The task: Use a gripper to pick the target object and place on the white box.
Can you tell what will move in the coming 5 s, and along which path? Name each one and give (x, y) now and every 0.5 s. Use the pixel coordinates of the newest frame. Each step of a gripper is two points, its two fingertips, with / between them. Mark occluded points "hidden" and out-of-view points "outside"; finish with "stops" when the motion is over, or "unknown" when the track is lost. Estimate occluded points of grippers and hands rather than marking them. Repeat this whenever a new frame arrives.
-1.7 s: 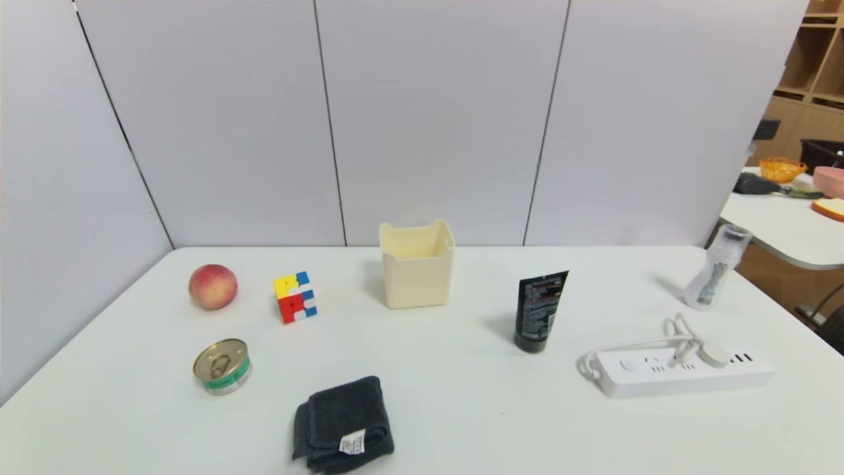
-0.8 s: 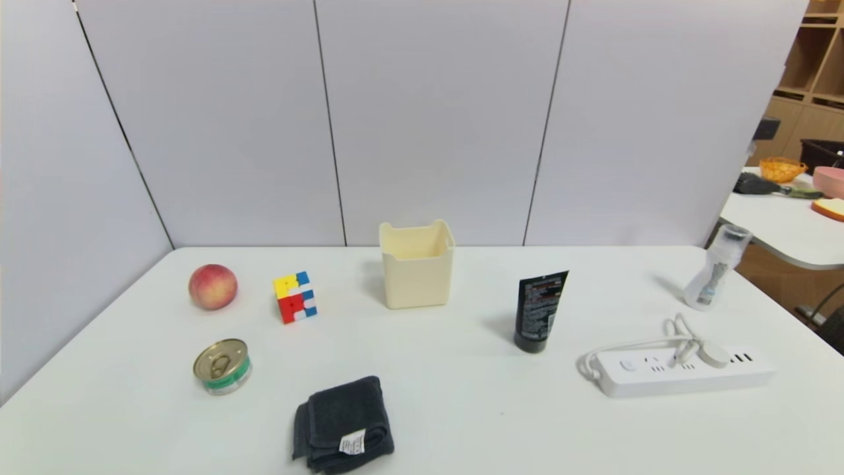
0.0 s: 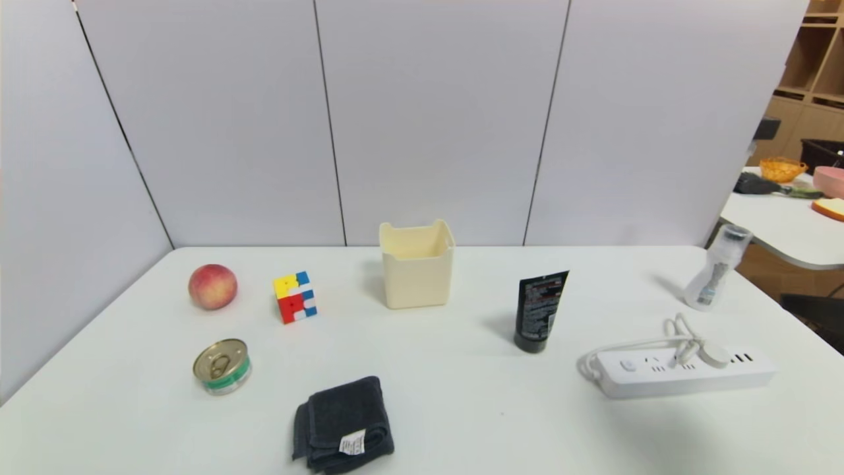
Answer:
robot's right gripper: (774, 297)/outside (666, 279)/(710, 243) (667, 311)/(688, 265) (699, 342)/(692, 288) (685, 358)/(666, 297) (685, 368)/(660, 304) (681, 376)/(654, 313) (681, 386)/(653, 325) (684, 390)/(656, 330) stops

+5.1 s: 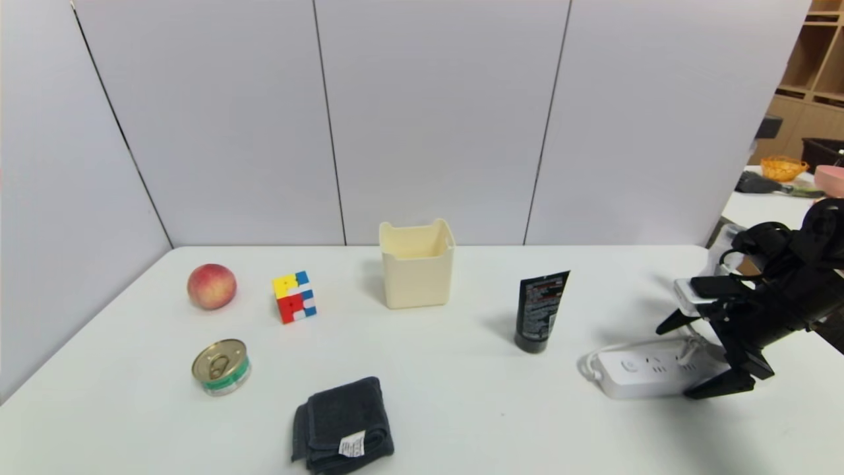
white power strip with cord: (682, 368) (678, 364) (680, 360) (682, 359) (687, 360) (689, 356) (691, 351) (691, 343) (693, 333) (690, 320) (681, 305)
robot's right gripper: (688, 393)/(660, 334) (683, 381)/(663, 340) (679, 373)/(665, 344) (680, 375)/(666, 346) (686, 372)/(671, 344) (688, 369)/(673, 340) (691, 363)/(677, 333) (695, 354)/(680, 325) (702, 347)/(686, 318) (699, 334)/(684, 305) (688, 318)/(674, 290)

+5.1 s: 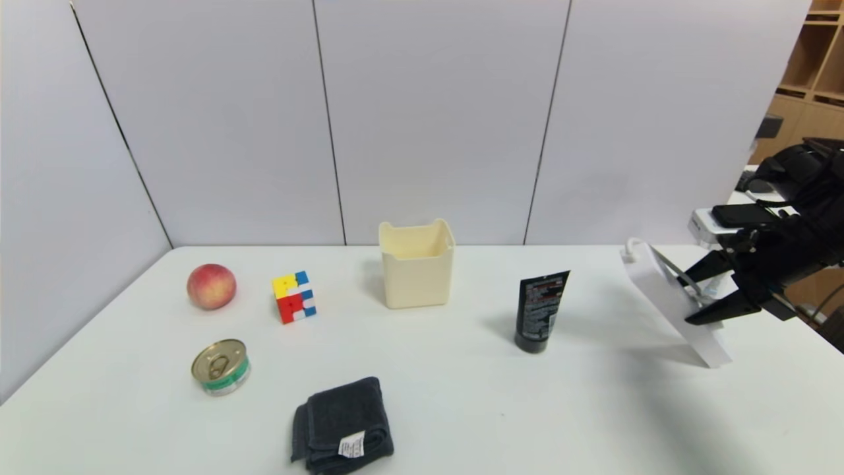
white power strip with cord: (678, 301) (674, 291) (666, 282) (662, 271) (653, 255) (650, 232) (648, 214) (644, 201) (642, 190) (644, 176) (633, 171)
robot's right gripper: (687, 317)/(674, 289) (681, 306)/(670, 278) (673, 297)/(663, 271) (668, 285)/(660, 259) (659, 271)/(652, 247) (654, 248)/(651, 226) (646, 225)/(643, 204) (645, 215)/(640, 194) (643, 207)/(636, 186) (646, 196)/(638, 174) (635, 193)/(626, 171)

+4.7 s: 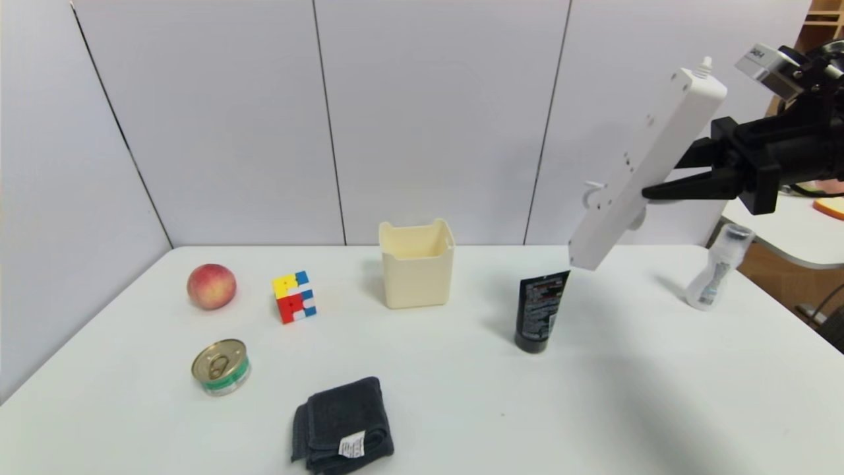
white power strip with cord: (645, 170) (627, 172) (608, 174) (587, 180) (551, 200) (513, 216) (510, 211) (508, 210) (501, 218) (487, 214) (467, 199)
robot's right gripper: (646, 191)/(637, 169) (627, 194)/(617, 171) (609, 197)/(597, 173) (592, 203)/(578, 177) (553, 224)/(539, 197) (515, 237)/(503, 211) (516, 227)/(506, 206) (520, 210)/(510, 195) (508, 216)/(507, 208) (497, 215)/(503, 211) (466, 193)/(482, 193)

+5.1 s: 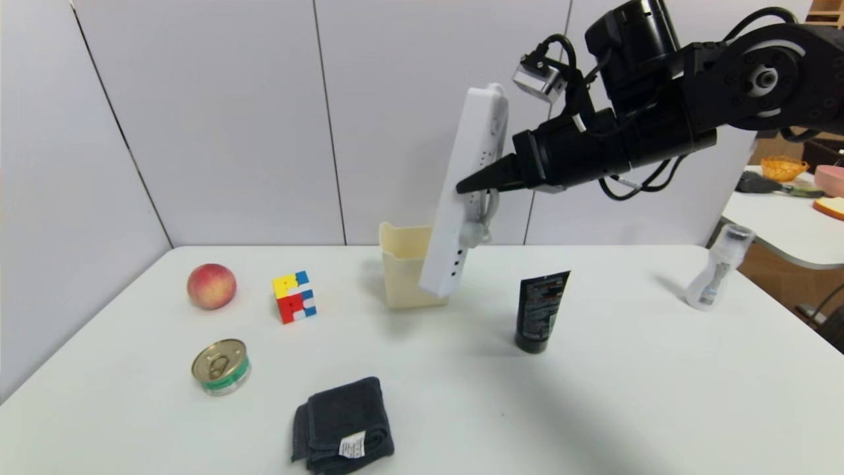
white power strip with cord: (464, 194) (444, 153) (440, 160) (437, 170) (435, 176) (434, 182) (433, 189) (430, 189) (429, 193) (431, 201) (428, 205)
robot's right gripper: (462, 188)/(478, 189) (440, 152)/(457, 153) (434, 154)/(452, 152) (431, 172)/(449, 168) (431, 180)/(448, 174) (430, 190)/(446, 181) (428, 191)/(444, 182) (426, 191)/(442, 182) (424, 193)/(440, 184) (425, 204)/(441, 194) (422, 209)/(438, 199)

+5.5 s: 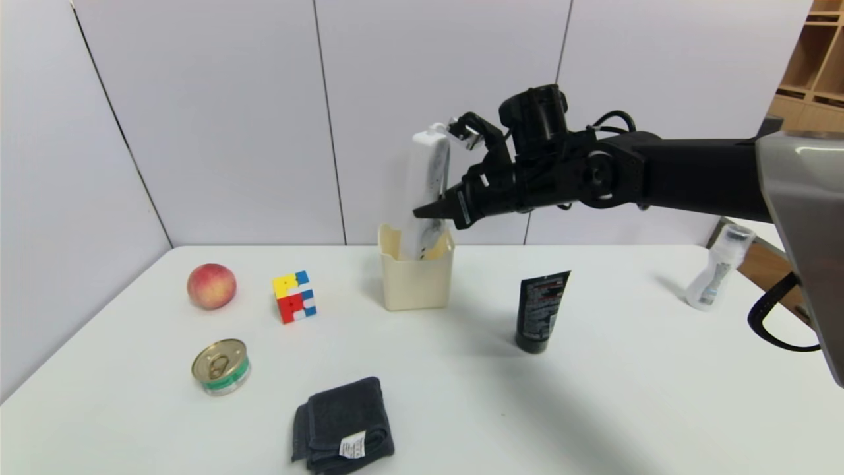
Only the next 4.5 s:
white power strip with cord: (423, 207) (422, 207) (423, 206) (425, 213) (429, 226) stops
cream-white plastic box: (415, 268) (415, 268) (415, 268) (423, 262) (437, 253) stops
robot's right gripper: (419, 210)/(434, 200) (418, 211)/(434, 200) (418, 208)/(434, 198) (418, 207)/(434, 197) (415, 209)/(437, 194) (411, 211)/(441, 191) (437, 199)/(471, 181) (577, 188)/(613, 174) (799, 308)/outside outside

